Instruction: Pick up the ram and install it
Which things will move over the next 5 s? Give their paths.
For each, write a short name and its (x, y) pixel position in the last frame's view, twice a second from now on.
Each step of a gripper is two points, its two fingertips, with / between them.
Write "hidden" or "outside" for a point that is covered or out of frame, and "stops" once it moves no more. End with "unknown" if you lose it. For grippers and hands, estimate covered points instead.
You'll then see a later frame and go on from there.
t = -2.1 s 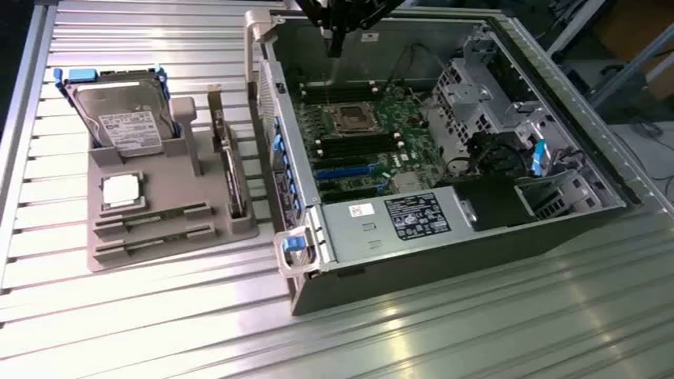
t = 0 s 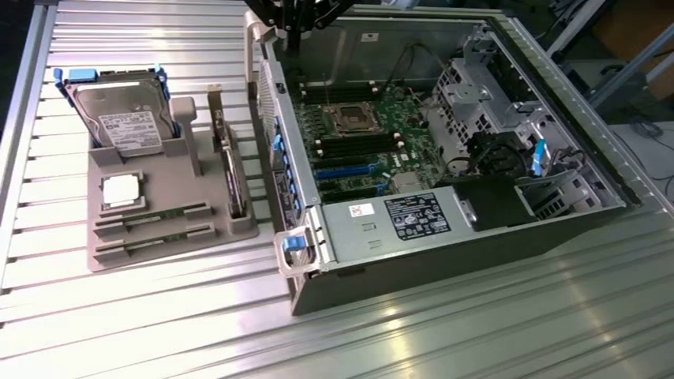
gripper: (289, 57)/(296, 57) (283, 57)/(289, 57) (276, 58)/(283, 58) (270, 58)/(276, 58) (264, 58)/(271, 58) (258, 58)/(265, 58) (253, 59)/(259, 59) (247, 59)/(254, 59) (242, 59)/(249, 59) (236, 59)/(243, 59) (230, 59)/(237, 59)

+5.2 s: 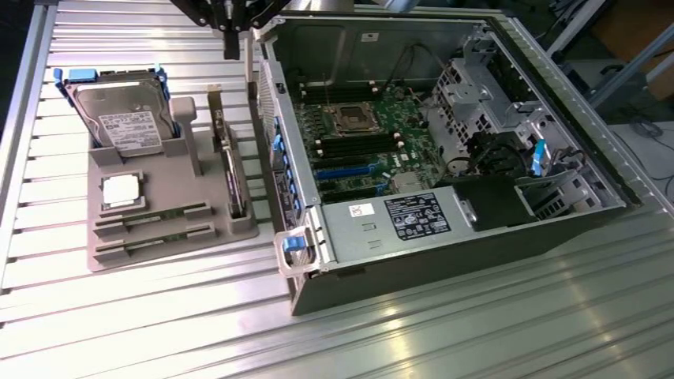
gripper: (227, 59)/(235, 59) (218, 60)/(225, 60) (208, 60)/(216, 60) (200, 60)/(207, 60) (192, 60)/(201, 60) (182, 60)/(191, 60) (171, 60)/(179, 60) (159, 61)/(168, 61) (147, 61)/(156, 61) (137, 62)/(146, 62) (134, 65)/(143, 65)

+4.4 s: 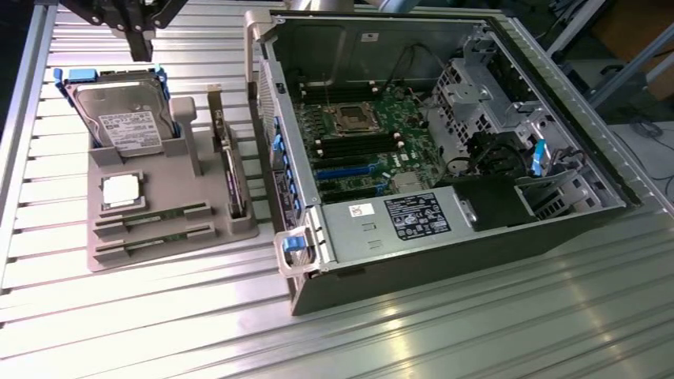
gripper: (138, 61)/(146, 61) (135, 64)/(143, 64) (132, 67)/(141, 67) (128, 71)/(138, 71) (126, 75)/(136, 75) (126, 81)/(136, 81) (125, 85)/(135, 85) (125, 87)/(135, 87) (125, 90)/(135, 90) (125, 94)/(135, 94) (125, 97)/(136, 97)

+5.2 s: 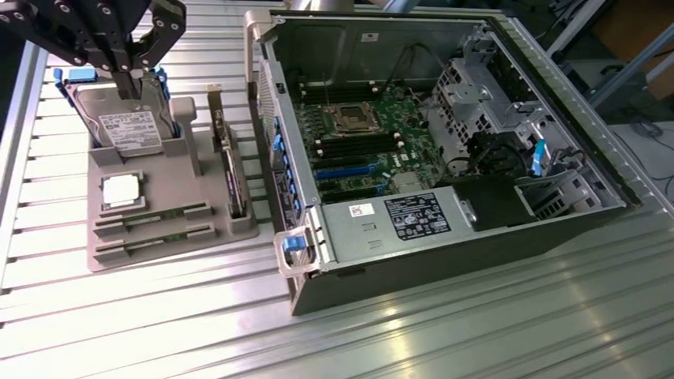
gripper: (125, 99)/(136, 99) (125, 105)/(136, 105) (125, 110)/(136, 110) (125, 115)/(136, 115) (125, 121)/(136, 121) (125, 126)/(136, 126) (125, 132)/(136, 132) (125, 140)/(136, 140) stops

